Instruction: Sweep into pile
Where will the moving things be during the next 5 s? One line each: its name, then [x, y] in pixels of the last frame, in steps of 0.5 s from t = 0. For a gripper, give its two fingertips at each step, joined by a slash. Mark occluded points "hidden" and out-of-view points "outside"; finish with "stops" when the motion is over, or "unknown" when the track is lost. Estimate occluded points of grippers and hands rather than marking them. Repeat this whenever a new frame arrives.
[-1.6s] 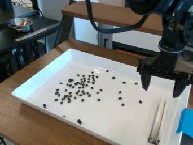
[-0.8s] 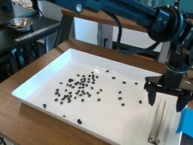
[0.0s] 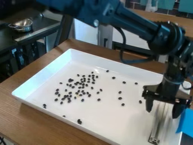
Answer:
silver metal bar: [159, 122] [145, 115] [132, 108] [119, 100] [99, 91] [77, 81] [76, 79] [99, 92] [98, 110] [84, 104] [65, 93]
black beans: [82, 89] [82, 89] [81, 89] [81, 89] [75, 87] [68, 86] [64, 85] stops
black robot gripper: [149, 112]/[175, 118] [138, 106]/[159, 111] [127, 99]/[143, 104] [116, 93]/[128, 97] [97, 84]/[107, 88] [76, 75]/[86, 79] [74, 73]/[85, 76] [96, 85]/[108, 87] [95, 101]/[107, 104] [82, 95]/[93, 98] [65, 84]/[76, 88]

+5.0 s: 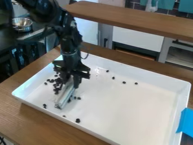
silver metal bar: [65, 93] [84, 95] [102, 96] [118, 111] [111, 117] [82, 105] [50, 86] [53, 82] [53, 86] [49, 89] [45, 92]
black robot gripper: [65, 84]/[76, 88] [81, 86]/[93, 89] [98, 88]/[110, 90] [112, 102]/[125, 103] [107, 108]/[119, 111] [81, 95]/[91, 99] [52, 77]/[62, 81] [53, 74]/[64, 77] [55, 77]/[66, 81] [52, 81]/[63, 85] [49, 84]/[59, 89]

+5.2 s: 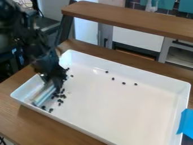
silver metal bar: [43, 94] [56, 98] [69, 103] [66, 102] [53, 97] [82, 95] [112, 93] [134, 91] [129, 87] [124, 83] [97, 77]
black beans: [61, 85] [61, 85] [61, 85] [59, 85] [57, 84] [55, 83] [53, 83] [53, 82] [56, 80] [59, 79] [62, 75]
white tray: [109, 100] [109, 100] [109, 100] [109, 100] [109, 100] [109, 100] [109, 100] [109, 99] [112, 97] [115, 95] [115, 94]
black robot gripper: [48, 86]/[58, 91] [58, 90]/[69, 94] [69, 94]/[80, 97] [66, 93]/[77, 96] [55, 88]/[65, 91] [82, 88]/[93, 90] [109, 87]/[121, 89] [130, 86]/[142, 87] [125, 82]/[136, 83] [121, 77]/[131, 79] [94, 72]/[104, 74]

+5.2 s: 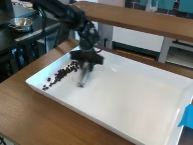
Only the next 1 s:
silver metal bar: [84, 74] [110, 58] [147, 83]
black robot gripper: [81, 70]/[90, 72] [105, 57]/[116, 56] [140, 78]/[153, 79]

